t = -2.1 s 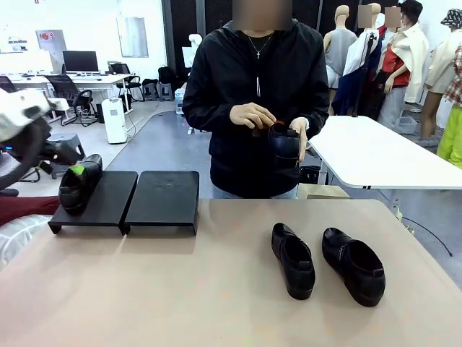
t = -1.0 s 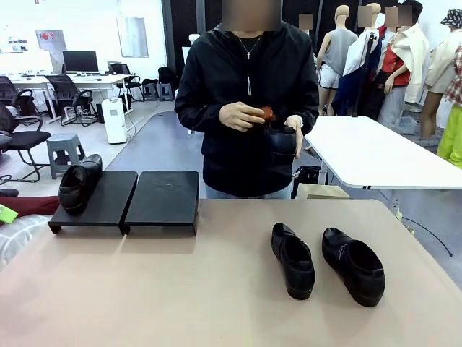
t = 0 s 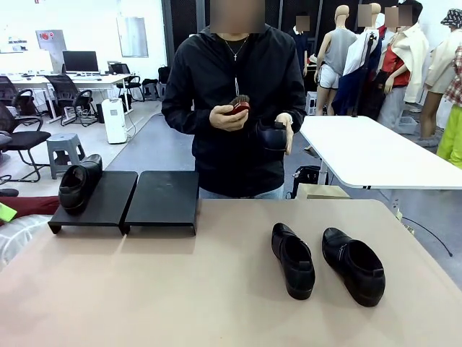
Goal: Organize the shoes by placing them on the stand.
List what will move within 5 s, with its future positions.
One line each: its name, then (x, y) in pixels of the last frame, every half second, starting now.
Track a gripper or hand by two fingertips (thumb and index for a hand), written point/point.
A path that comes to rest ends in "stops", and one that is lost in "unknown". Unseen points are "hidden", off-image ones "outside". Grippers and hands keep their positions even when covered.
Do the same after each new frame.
black leather shoe: (270, 140) (305, 153) (341, 167) (367, 208) (392, 249) (404, 266) stops
red-brown shoe brush: (238, 106) (247, 110) (256, 114) (258, 118) (260, 122) (257, 122) (237, 150) hidden hidden hidden hidden
hand on the left: (233, 108)/(248, 112) (244, 110)/(257, 116) (254, 112)/(267, 119) (256, 117)/(269, 125) (257, 121)/(270, 130) (254, 122)/(267, 130) (235, 148)/(245, 157) outside outside outside outside
hand on the right: (283, 124)/(288, 154) (323, 138)/(322, 155) (363, 152)/(355, 157) (391, 199)/(389, 201) (419, 247)/(423, 245) (423, 233)/(432, 231) (322, 182)/(320, 186) (287, 193)/(288, 200) (280, 203)/(285, 212) (276, 204)/(281, 213) outside
robot's right gripper: outside outside/(444, 225) (433, 234)/(389, 218) outside outside outside outside (425, 236)/(376, 224) (316, 275)/(273, 274) (302, 271)/(264, 267) (310, 264)/(272, 265)

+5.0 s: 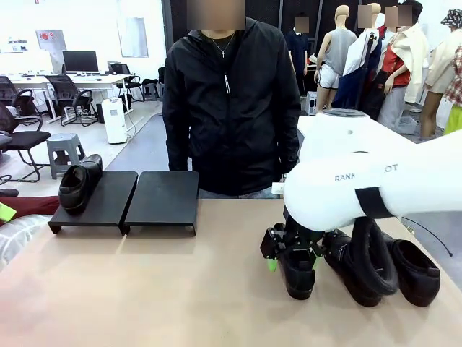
black leather shoe: (293, 261) (293, 261) (293, 261) (293, 261) (301, 258) (308, 255) (317, 259) (306, 266) (210, 255) (202, 275) (202, 275)
robot's right gripper: (310, 264)/(272, 265) (295, 254)/(261, 252) (291, 259)/(259, 256) (284, 256)/(265, 254) (276, 256)/(273, 256) (282, 254)/(280, 254) (317, 242)/(315, 242) (288, 256)/(286, 256) (192, 247)/(190, 247) (191, 266)/(189, 266) (191, 266)/(188, 265)

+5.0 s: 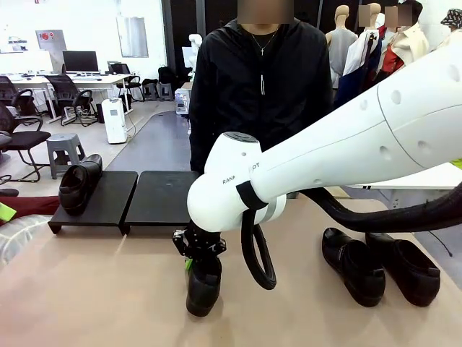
robot's left gripper: (9, 217)/outside (9, 217)/outside (8, 217)/outside (8, 217)/outside (8, 217)/outside (8, 217)/outside (8, 217)/outside (11, 218)/(1, 217) (119, 256)/(77, 253) (202, 303)/(156, 302) (198, 310)/(150, 307)
robot's right gripper: (191, 266)/(188, 265) (199, 263)/(180, 259) (276, 219)/(245, 203) (410, 225)/(383, 200) (443, 241)/(420, 212) (441, 237)/(418, 209) stops

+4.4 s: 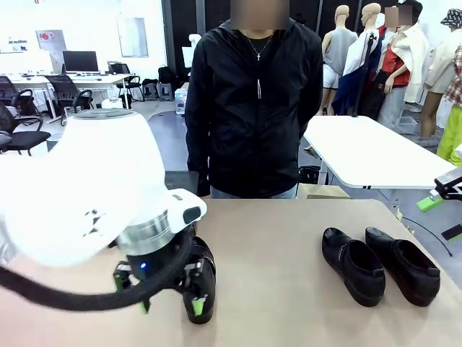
black leather shoe: (199, 280) (199, 280) (199, 280) (199, 280) (199, 280) (199, 280) (199, 280) (199, 280) (206, 272) (196, 252) (170, 233)
hand on the right: outside outside (295, 202)/(301, 212) (295, 202)/(301, 212) (296, 203)/(301, 212) (296, 203)/(301, 213) (296, 203)/(301, 213) (296, 203)/(301, 213) (288, 178)/(289, 189) (283, 97)/(285, 103) (276, 4)/(279, 0)
robot's left gripper: (200, 306)/(152, 306) (200, 310)/(152, 308) (198, 280)/(157, 277) (209, 282)/(171, 281) (200, 289)/(162, 289) (200, 286)/(163, 286) (195, 284)/(170, 283) (188, 278)/(182, 278) (189, 272)/(187, 272) (188, 247)/(186, 246) (139, 231)/(138, 230)

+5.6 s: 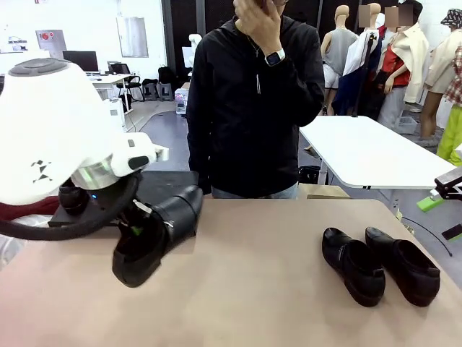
black leather shoe: (157, 236) (123, 196) (112, 181) (112, 185) (110, 189) stops
hand on the right: (253, 4)/(240, 0) (255, 28)/(233, 30) (282, 136)/(274, 143) (294, 203)/(299, 212) stops
robot's left gripper: (139, 230)/(137, 230) (89, 184)/(88, 184) (102, 182)/(101, 182) (99, 183)/(98, 183) (106, 181)/(92, 182) (111, 173)/(82, 173) (99, 176)/(63, 176) (70, 216)/(53, 218) (66, 216)/(49, 219) stops

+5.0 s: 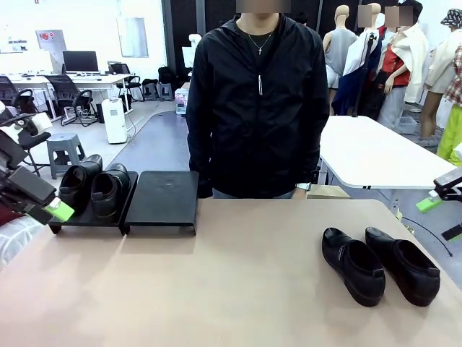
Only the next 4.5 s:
black leather shoe: (354, 266) (354, 266) (354, 266) (354, 266) (354, 266) (354, 266) (354, 266) (353, 265) (366, 252) (389, 239)
robot's right gripper: (439, 237)/(414, 210) (366, 228)/(334, 221) (371, 228)/(339, 223) (393, 241)/(362, 242) (395, 254)/(363, 256) (390, 269)/(358, 269) (380, 271)/(364, 272) (372, 271)/(370, 271) (387, 258)/(385, 258) (410, 249)/(408, 249)

